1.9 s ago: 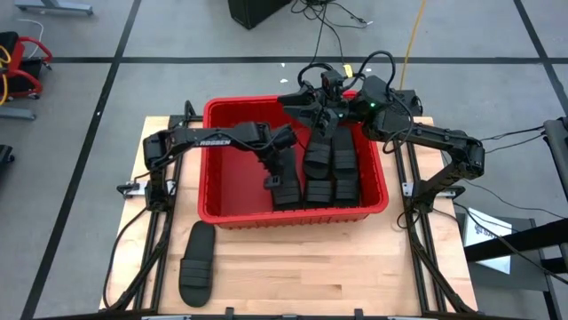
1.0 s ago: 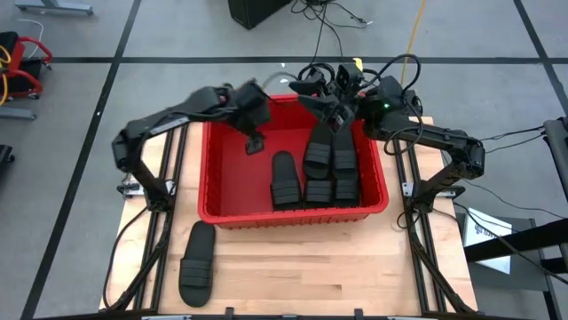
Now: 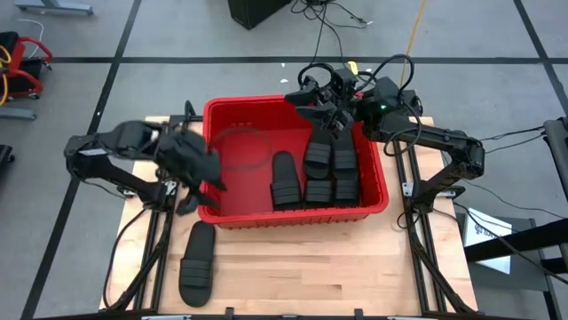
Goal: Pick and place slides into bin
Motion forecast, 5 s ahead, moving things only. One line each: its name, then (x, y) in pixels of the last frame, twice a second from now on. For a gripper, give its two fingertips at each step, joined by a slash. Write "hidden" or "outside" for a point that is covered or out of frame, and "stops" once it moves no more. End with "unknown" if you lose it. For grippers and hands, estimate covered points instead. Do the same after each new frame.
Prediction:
black slide sandal: (197, 264) (197, 264) (197, 264) (197, 264) (197, 264) (197, 264) (197, 264) (197, 264) (197, 265) (198, 269) (203, 283)
left gripper: (218, 207)/(226, 188) (204, 236)/(223, 230) (206, 244)/(224, 240) (215, 239)/(230, 232) (198, 251)/(214, 245) (191, 259)/(210, 252) (190, 266)/(209, 257) (193, 266)/(209, 257) (195, 266)/(207, 260) (195, 268)/(205, 263) (195, 277)/(207, 272)
right gripper: (285, 97)/(296, 110) (284, 110)/(295, 122) (283, 115)/(295, 126) (283, 115)/(295, 126) (282, 115)/(294, 126) (282, 118)/(293, 130) (279, 135)/(292, 148) (277, 151)/(292, 164) (276, 153)/(290, 165) (274, 153)/(287, 165) (272, 153)/(283, 166)

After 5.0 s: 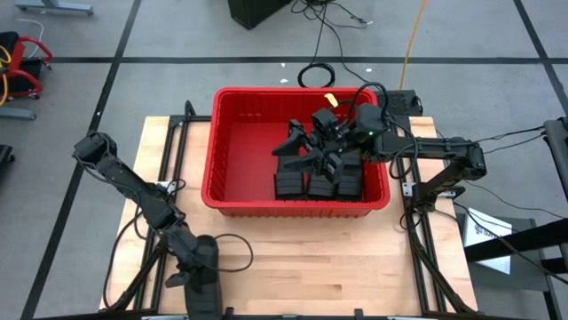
black slide sandal: (203, 283) (205, 298) (220, 274) (226, 222) (232, 169) (238, 117) (251, 116) (262, 120) (270, 127) (277, 134) (281, 139)
left gripper: (195, 277)/(207, 272) (192, 288)/(204, 283) (205, 269)/(218, 246) (212, 220)/(224, 200) (219, 170)/(229, 154) (225, 120)/(234, 108) (242, 116)/(252, 108) (256, 118)/(267, 112) (264, 127)/(276, 121) (272, 133)/(284, 128) (276, 138)/(288, 133)
right gripper: (272, 153)/(283, 166) (270, 155)/(280, 167) (270, 155)/(280, 167) (274, 138)/(283, 152) (279, 122)/(287, 137) (283, 106)/(291, 122) (283, 102)/(289, 117) (282, 100)/(288, 115) (279, 102)/(285, 118) (276, 107)/(281, 123) (274, 115)/(276, 132)

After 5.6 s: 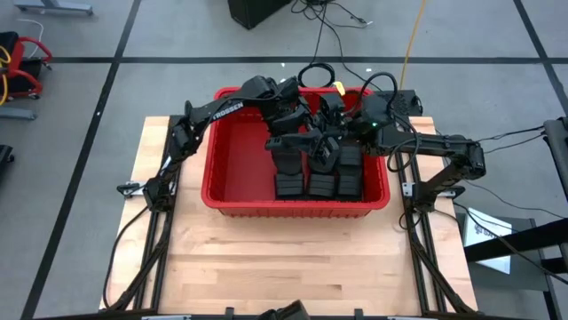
black slide sandal: (286, 145) (288, 142) (290, 144) (287, 149) (284, 151) (284, 150) (288, 151) (292, 153) (293, 155) stops
red plastic bin: (296, 151) (296, 151) (296, 152) (295, 157) (295, 161) (295, 161) (296, 161) (300, 162) (302, 165) stops
black slide sandal: (289, 172) (289, 172) (289, 172) (289, 177) (288, 182) (288, 182) (290, 183) (293, 185) (294, 188) stops
black slide sandal: (321, 172) (321, 172) (321, 173) (321, 178) (321, 181) (321, 181) (323, 182) (326, 184) (327, 188) stops
black slide sandal: (349, 173) (349, 173) (349, 174) (349, 178) (349, 180) (349, 180) (351, 182) (354, 185) stops
black slide sandal: (323, 145) (323, 145) (323, 146) (323, 149) (321, 153) (321, 153) (323, 154) (327, 156) stops
black slide sandal: (349, 148) (349, 148) (349, 148) (348, 152) (347, 154) (347, 154) (349, 155) (352, 157) stops
left gripper: (281, 144)/(293, 139) (283, 141)/(294, 136) (284, 143)/(296, 138) (282, 149)/(293, 143) (279, 150)/(292, 144) (279, 145)/(296, 140) (282, 145)/(301, 139) (285, 150)/(302, 144) (286, 153)/(302, 146) (288, 156)/(302, 150) (290, 159)/(303, 152)

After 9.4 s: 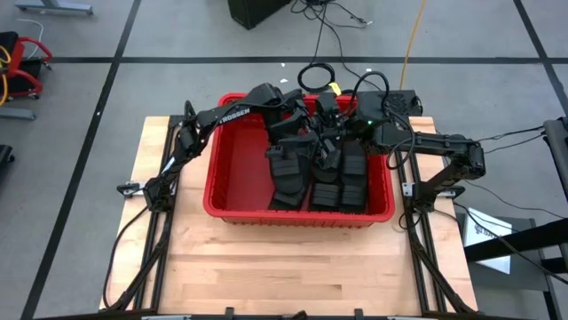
black slide sandal: (287, 164) (293, 157) (297, 153) stops
left gripper: (281, 157)/(293, 153) (286, 153)/(298, 148) (289, 150)/(303, 145) (288, 146)/(305, 140) (273, 129)/(290, 123) (238, 101)/(251, 94) (208, 84)/(223, 67) (206, 84)/(221, 66) (210, 81)/(225, 63) stops
right gripper: (271, 129)/(277, 143) (270, 129)/(276, 144) (270, 130)/(276, 144) (270, 128)/(275, 142) (275, 120)/(276, 133) (287, 103)/(283, 116) (294, 110)/(293, 124) (292, 129)/(291, 144) (292, 131)/(292, 146) (300, 128)/(301, 143) (302, 131)/(305, 145)

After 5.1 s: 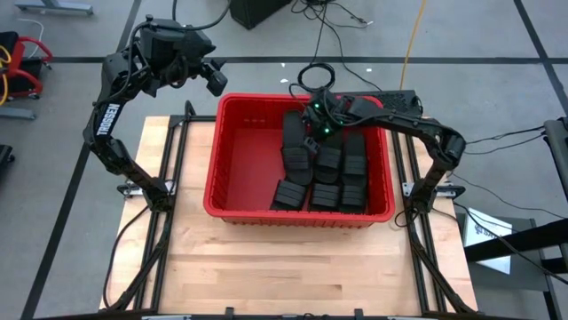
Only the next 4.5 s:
right gripper: (302, 132)/(305, 146) (304, 140)/(308, 153) (303, 143)/(306, 154) (301, 140)/(304, 148) (301, 137)/(304, 144) (300, 136)/(304, 143) (300, 135)/(304, 142) (304, 140)/(307, 147) stops

